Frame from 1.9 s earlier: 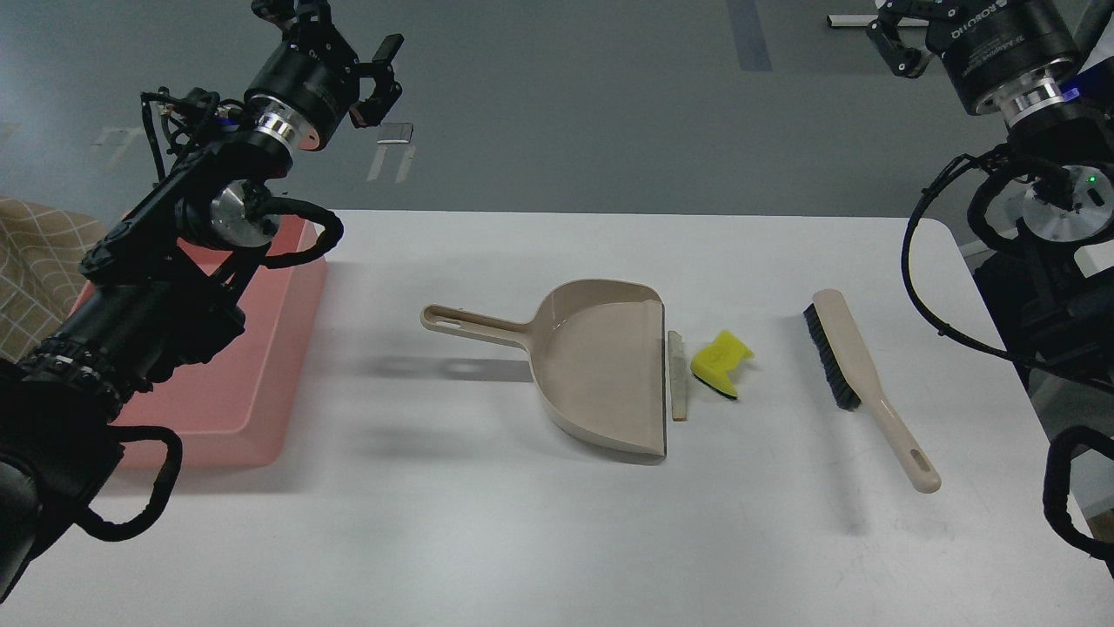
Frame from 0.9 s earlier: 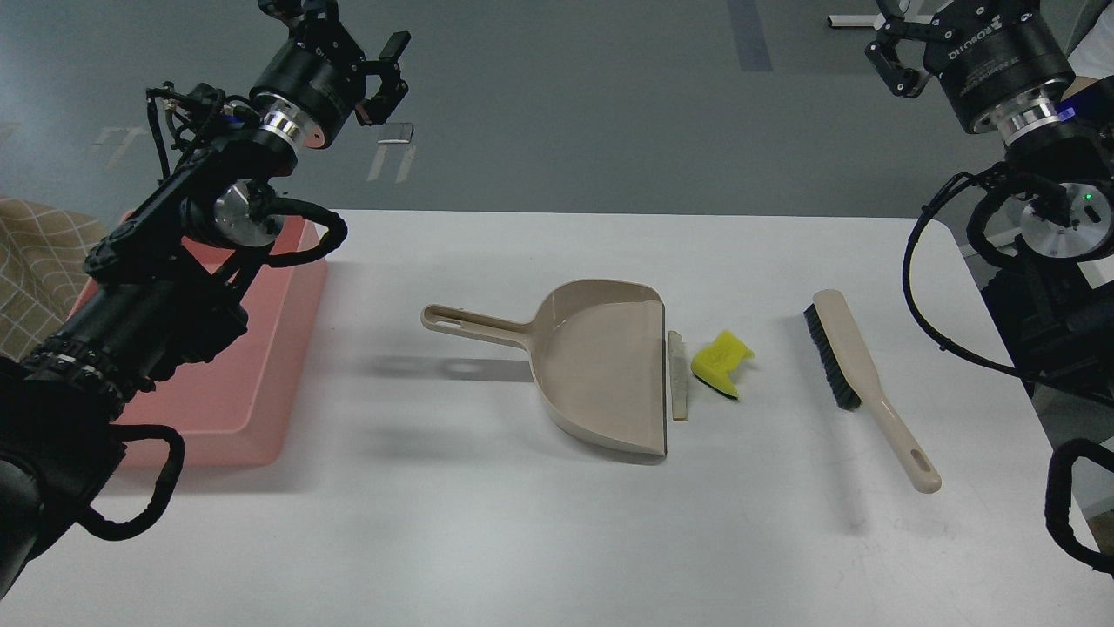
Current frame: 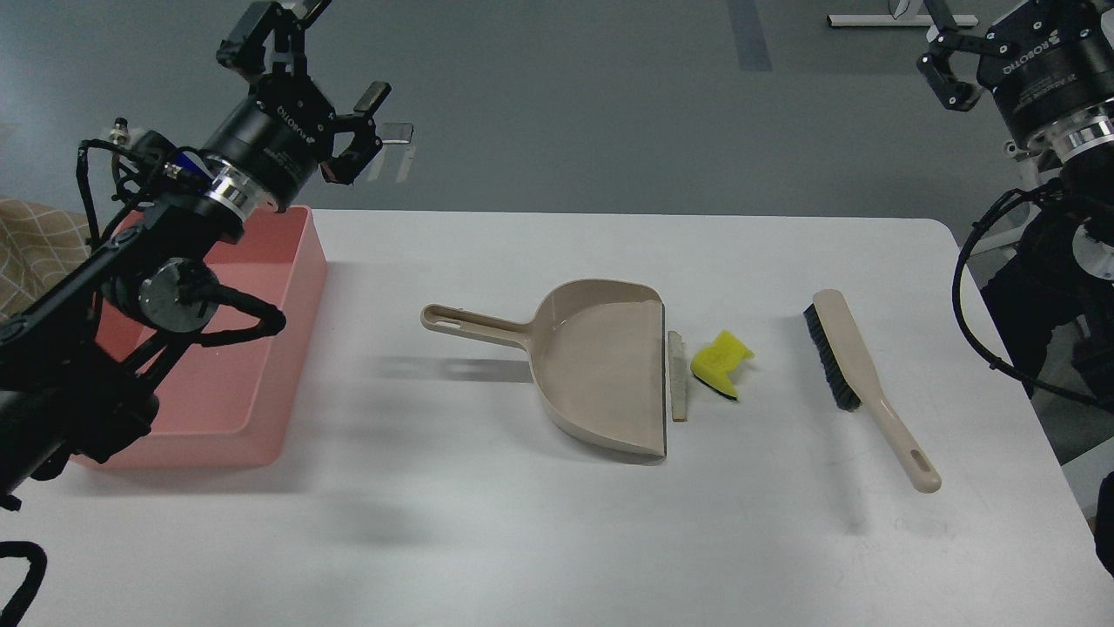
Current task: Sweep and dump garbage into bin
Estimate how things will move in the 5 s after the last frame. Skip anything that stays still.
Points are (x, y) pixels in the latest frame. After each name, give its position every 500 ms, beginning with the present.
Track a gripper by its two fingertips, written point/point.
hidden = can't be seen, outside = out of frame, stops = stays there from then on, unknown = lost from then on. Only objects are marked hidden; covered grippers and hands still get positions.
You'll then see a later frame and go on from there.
beige dustpan: (581, 361) (581, 361) (581, 361) (581, 361) (581, 361) (581, 361) (581, 361) (584, 357) (589, 346) stops
yellow-green sponge piece: (721, 362) (721, 362) (721, 362) (721, 362) (721, 362) (721, 362) (721, 362) (728, 361) (746, 358) (771, 347) (771, 347)
triangular bread slice: (679, 374) (679, 374) (679, 374) (679, 374) (679, 374) (679, 374) (679, 374) (685, 368) (701, 353) (719, 343) (719, 343)
robot's left gripper: outside/(382, 75) (289, 175)/(337, 247) (382, 282)/(406, 344) (488, 313)/(494, 374) (504, 321)/(501, 379) (483, 295)/(479, 349) (480, 293)/(477, 334) (480, 293)/(475, 327) (479, 302)/(478, 311) (480, 293)/(480, 293) (487, 281)/(487, 281)
robot's right gripper: outside outside/(952, 18) outside/(954, 17) outside/(951, 11) outside/(969, 14) outside/(970, 13) outside/(970, 16) outside/(971, 17) outside/(973, 18) outside/(972, 19) outside/(1027, 24)

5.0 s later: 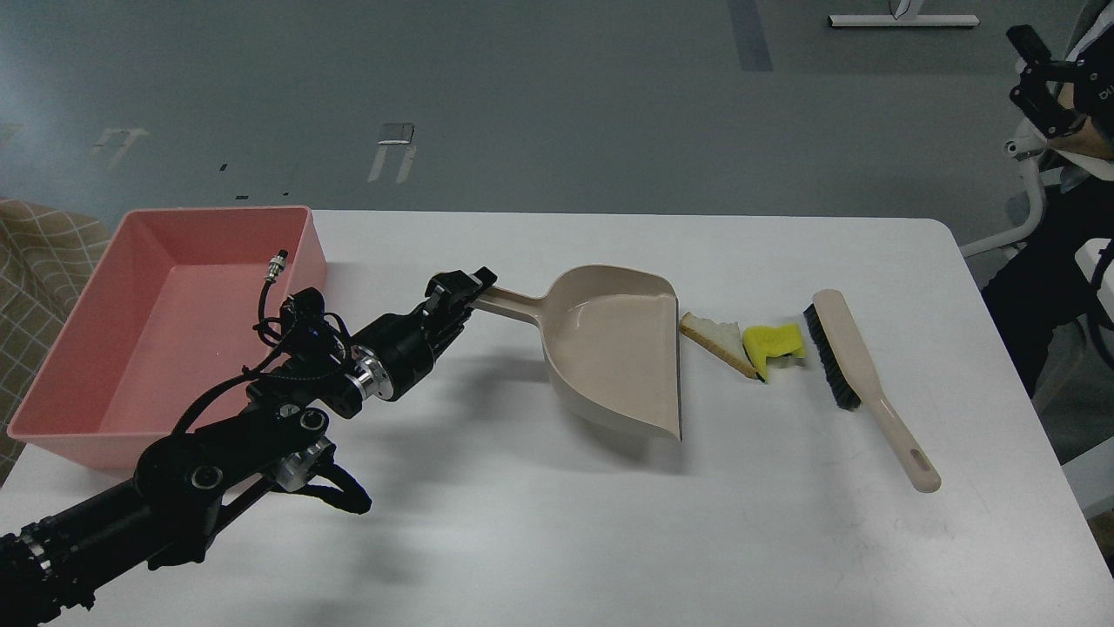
beige dustpan: (594, 341) (583, 331) (576, 331) (574, 329) (572, 328) (569, 327) (563, 326) (560, 329) stops
beige hand brush: (865, 380) (865, 380) (865, 380) (865, 380) (865, 380) (865, 379) (864, 376) (862, 371) (838, 359) (815, 365) (759, 367)
yellow-green sponge piece: (771, 347) (771, 347) (771, 347) (771, 347) (771, 347) (771, 347) (771, 347) (771, 347) (764, 345) (743, 349) (705, 358)
triangular bread slice: (719, 343) (719, 343) (719, 343) (719, 343) (719, 343) (719, 343) (719, 343) (719, 343) (715, 343) (693, 344) (662, 346)
robot's left gripper: (486, 281)/(486, 281) (477, 272)/(477, 272) (473, 270)/(473, 270) (466, 269)/(466, 269) (466, 270)/(466, 270) (464, 270)/(464, 270) (463, 271)/(463, 271) (452, 270)/(452, 270) (447, 275)/(447, 275) stops
robot's right gripper: outside/(1029, 25) (1013, 137)/(1055, 175) (947, 341)/(1009, 350) (883, 406)/(931, 410) (870, 410)/(923, 416) (860, 430)/(904, 436) (876, 432)/(877, 432) (873, 426)/(873, 426) (850, 410)/(850, 410) (851, 416)/(851, 416) (778, 425)/(778, 425)

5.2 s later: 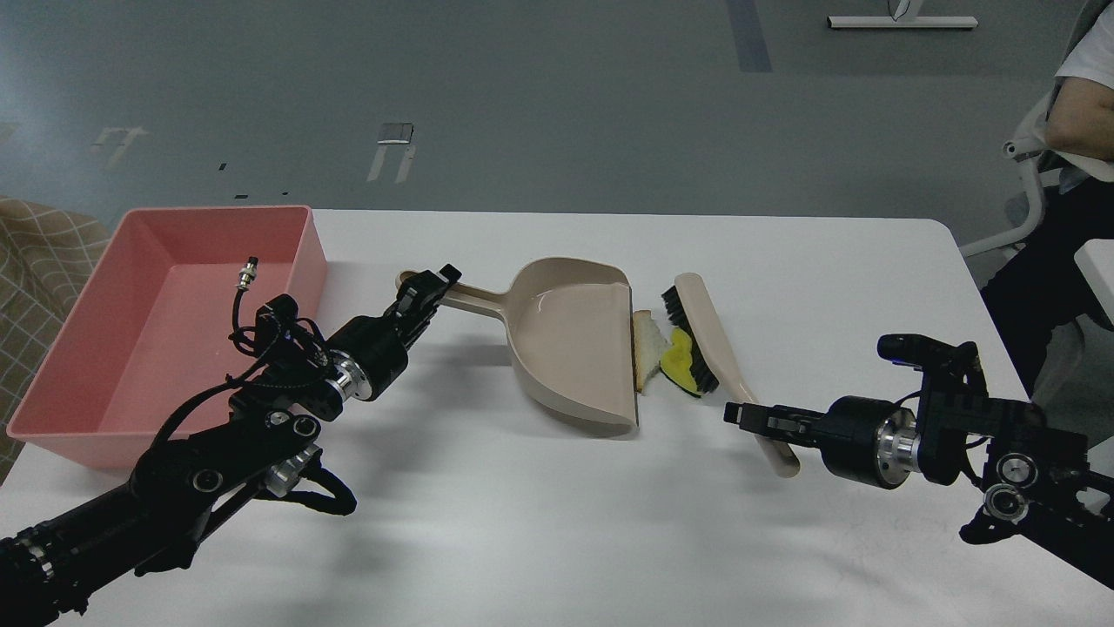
beige dustpan: (555, 334) (555, 334) (555, 334) (555, 334) (553, 334) (555, 333) (558, 324) (564, 303) (562, 292) (557, 284) (550, 268)
beige hand brush: (722, 364) (637, 334) (694, 299) (728, 371) (678, 373) (626, 331) (692, 292) (841, 354) (919, 405) (910, 399) (909, 399)
yellow-green sponge piece: (684, 362) (639, 354) (616, 345) (613, 343) (597, 340) (552, 332) (556, 319) (562, 299) (561, 288) (557, 281) (551, 266)
triangular bread slice: (648, 347) (653, 345) (654, 348) (653, 348) (637, 345) (599, 339) (603, 328) (610, 309) (608, 297) (604, 290) (598, 275)
robot's left gripper: (452, 278)/(452, 278) (452, 277)/(452, 277) (453, 277)/(453, 277) (451, 279)/(451, 279) (448, 278)/(448, 278) (452, 277)/(452, 277) (451, 272)/(451, 272) (452, 246)/(452, 246) (449, 242)/(449, 242) (449, 236)/(449, 236) (434, 217)/(434, 217)
robot's right gripper: (739, 420)/(739, 420) (645, 386)/(645, 386) (720, 360)/(720, 360) (744, 428)/(744, 428) (670, 429)/(670, 429) (609, 376)/(609, 376) (670, 330)/(670, 330) (874, 420)/(874, 420) (910, 458)/(929, 468) (896, 419)/(940, 441) (939, 298)/(993, 331)

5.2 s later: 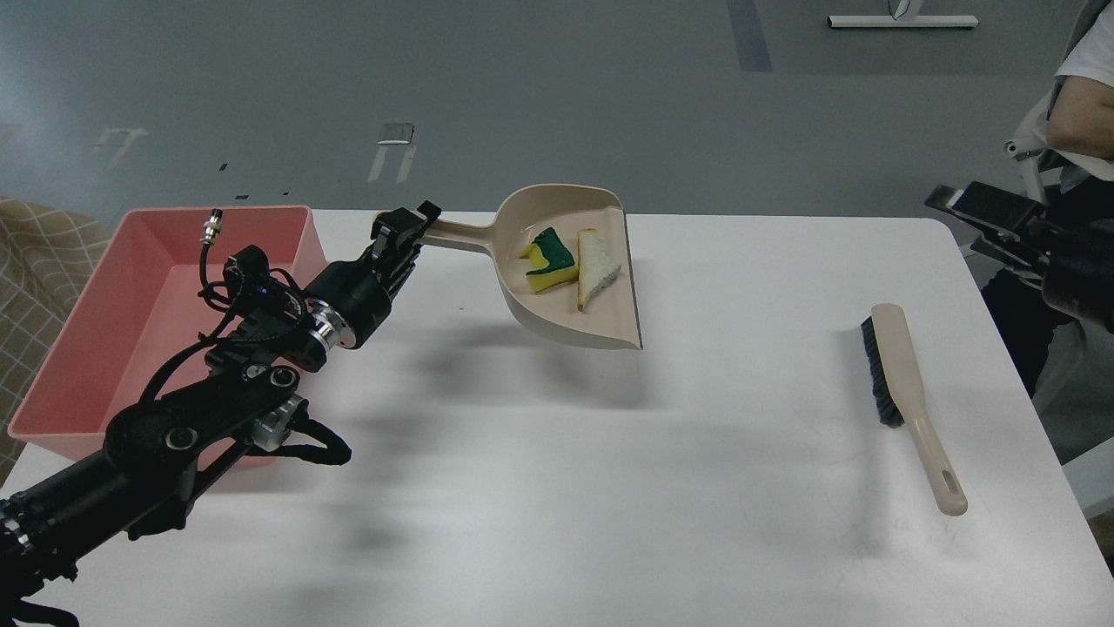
beige dustpan: (547, 261) (511, 223) (455, 185) (356, 193) (252, 194) (170, 220) (127, 239) (109, 233) (101, 217) (98, 119) (215, 65)
yellow-green sponge piece: (548, 260) (511, 224) (453, 188) (360, 198) (255, 203) (174, 227) (131, 241) (129, 231) (159, 227) (228, 252) (258, 263)
triangular bread slice: (595, 268) (561, 232) (507, 195) (414, 205) (312, 201) (233, 226) (192, 249) (186, 250) (203, 260) (232, 315) (244, 338)
robot's left gripper: (432, 216)/(432, 216) (386, 175)/(386, 175) (308, 135)/(308, 135) (208, 157)/(208, 157) (90, 172)/(90, 172) (6, 199)/(6, 199) outside outside outside outside outside
robot's right gripper: (936, 202)/(978, 244) (774, 101)/(760, 171) (827, 70)/(764, 137) (846, 79)/(783, 145) (855, 84)/(793, 151) (860, 89)/(799, 155) (871, 88)/(810, 155) (877, 90)/(816, 157) (881, 90)/(819, 156) (886, 94)/(823, 160) (929, 81)/(860, 148)

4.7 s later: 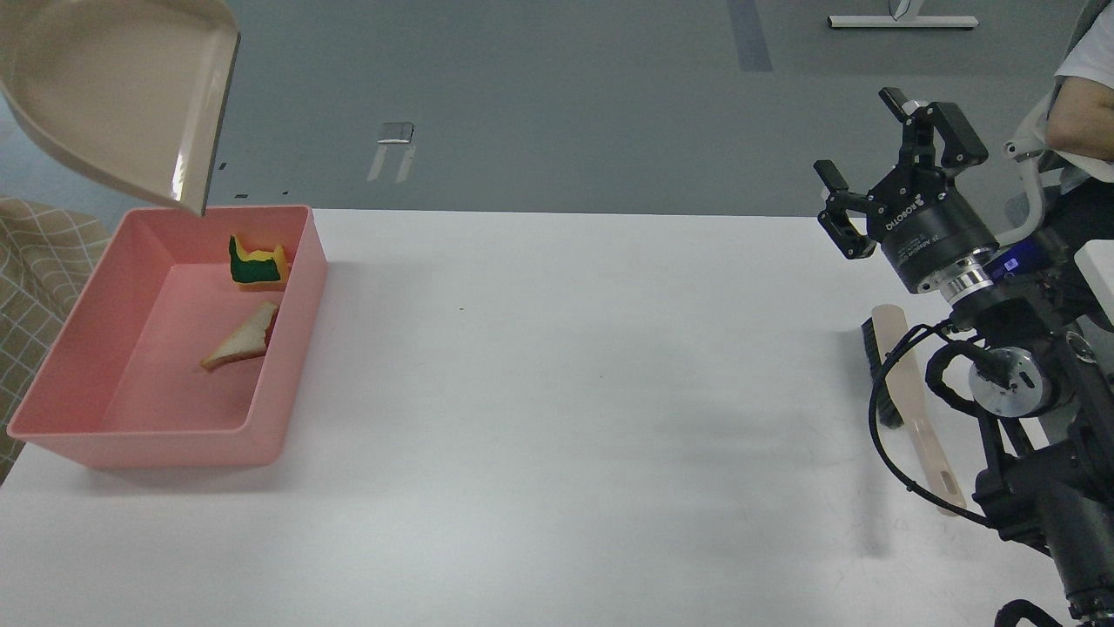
beige dustpan: (97, 77) (304, 56) (497, 128) (548, 227) (539, 292) (570, 307) (588, 319) (587, 322) (568, 323) (530, 321) (533, 320)
robot's left gripper: outside outside (376, 43)/(376, 43) (448, 161)/(448, 161) (439, 244)/(439, 244) (474, 262)/(474, 262) (483, 275)/(483, 275) (483, 263)/(475, 286) (465, 255)/(452, 294) (426, 234)/(411, 273) (464, 243)/(451, 283)
robot's right gripper: (888, 92)/(824, 158) (950, 64)/(874, 134) outside/(905, 70) outside/(923, 28) outside/(924, 33) outside/(925, 53) outside/(926, 61) outside/(925, 64) (1021, 1)/(925, 68) (1019, 26)/(925, 89) (1037, 20)/(940, 83)

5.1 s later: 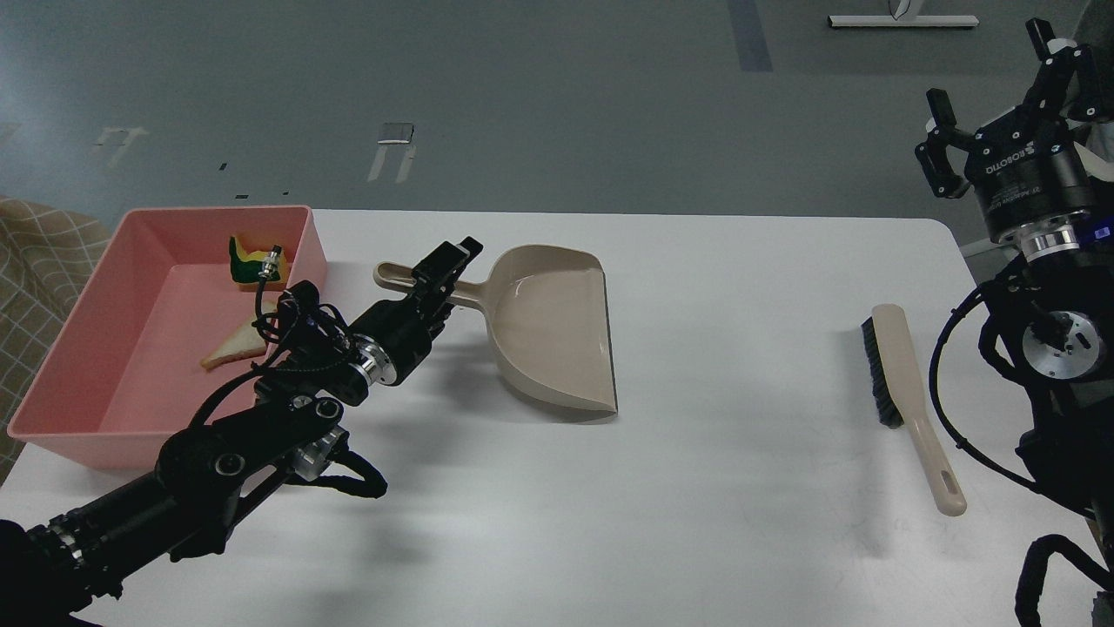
beige dustpan: (534, 320) (565, 326) (597, 330) (594, 335) stops
robot's left gripper: (474, 245)/(462, 285) (520, 248)/(509, 289) (556, 249)/(546, 291) (532, 287)/(515, 325) (490, 291)/(470, 326) (449, 278)/(427, 313) (436, 243)/(415, 278) (393, 87)/(384, 144) (365, 8)/(390, 82) (427, 12)/(474, 82) (442, 10)/(499, 75)
robot's right gripper: (1038, 22)/(942, 85) (1043, 22)/(946, 85) (1056, 23)/(959, 87) (1056, 24)/(959, 88) (1068, 24)/(967, 86) (1067, 27)/(967, 89) (1067, 28)/(968, 90) outside/(1027, 64) outside outside outside/(840, 41)

